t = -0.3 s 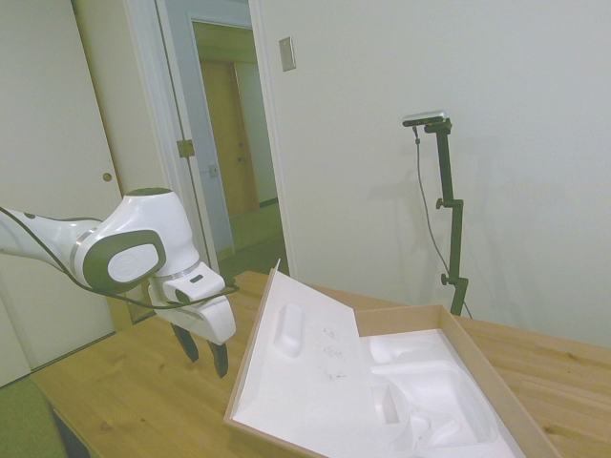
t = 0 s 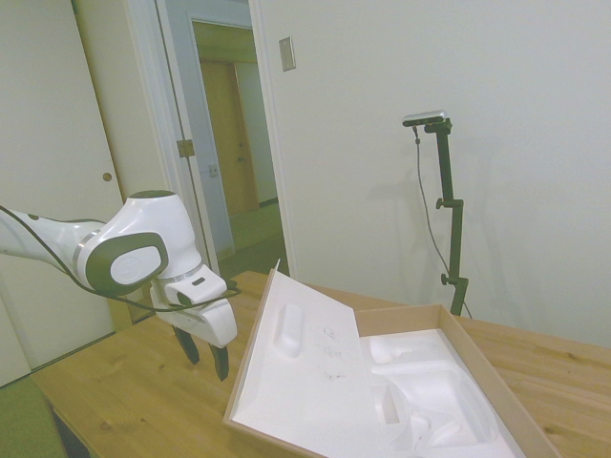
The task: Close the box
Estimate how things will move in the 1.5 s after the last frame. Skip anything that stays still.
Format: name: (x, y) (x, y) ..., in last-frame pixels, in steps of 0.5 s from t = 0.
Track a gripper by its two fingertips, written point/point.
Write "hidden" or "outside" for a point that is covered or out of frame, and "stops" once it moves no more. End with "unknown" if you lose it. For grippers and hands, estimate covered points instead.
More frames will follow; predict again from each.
cardboard box lid: (305, 371) (314, 364) (378, 354) (441, 370)
gripper: (224, 376)/(198, 361) (253, 339)/(228, 321) (360, 314)/(326, 282) (361, 324)/(327, 297)

